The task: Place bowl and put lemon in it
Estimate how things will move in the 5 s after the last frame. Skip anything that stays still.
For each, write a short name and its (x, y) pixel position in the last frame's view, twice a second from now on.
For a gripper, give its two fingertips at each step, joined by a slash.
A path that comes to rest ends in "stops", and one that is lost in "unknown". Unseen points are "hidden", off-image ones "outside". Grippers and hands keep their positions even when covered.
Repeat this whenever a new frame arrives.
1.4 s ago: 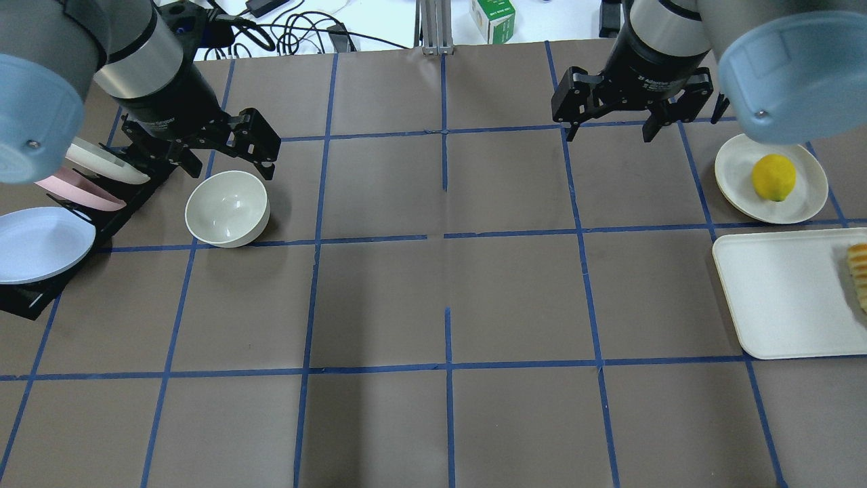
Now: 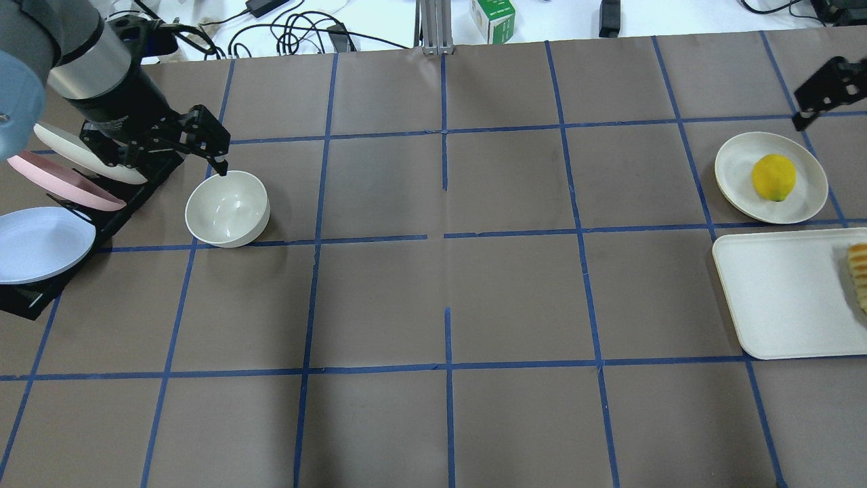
white bowl: (226, 209) (226, 209) (226, 209) (226, 209) (237, 206) (296, 192) (355, 177) (428, 198) (443, 215) stops
yellow lemon: (774, 178) (774, 178) (774, 178) (777, 175) (789, 166) (789, 164) (790, 162) (670, 150) (631, 150) (589, 163) (533, 188)
robot's left gripper: (162, 178)/(224, 171) (129, 185)/(183, 175) (151, 204)/(199, 195) (170, 219)/(215, 210) (194, 226)/(213, 222) (208, 213)/(208, 213) (301, 187)/(301, 187) (392, 214)/(392, 214) (406, 234)/(406, 234) (373, 219)/(411, 208) (278, 164)/(330, 152)
robot's right gripper: (794, 126)/(863, 121) (826, 140)/outside (767, 171)/(813, 168) (751, 185)/(790, 182) (773, 168)/(803, 166) (827, 151)/(866, 150) (790, 171)/(834, 170) (635, 153)/(681, 155) (602, 153)/(647, 155) (560, 167)/(601, 168) (447, 194)/(479, 194)

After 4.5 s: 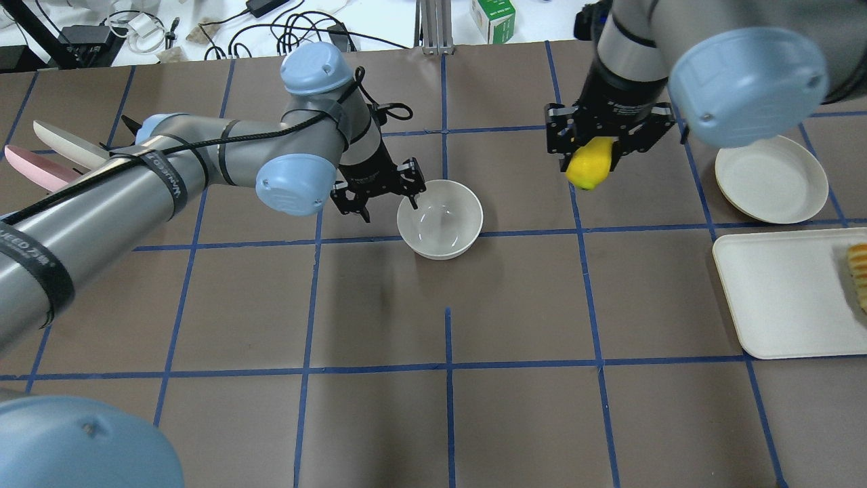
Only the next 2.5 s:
yellow lemon: (589, 163) (533, 188) (476, 212) (435, 230) stops
robot's left gripper: (373, 219)/(411, 208) (278, 164)/(330, 152) (194, 144)/(257, 132) (172, 152)/(241, 139) (175, 166)/(244, 153) (174, 173)/(242, 165)
robot's right gripper: (560, 167)/(601, 168) (447, 194)/(479, 194) (418, 226)/(448, 223) (418, 232)/(449, 228) (427, 201)/(482, 196) (508, 196)/(580, 197)

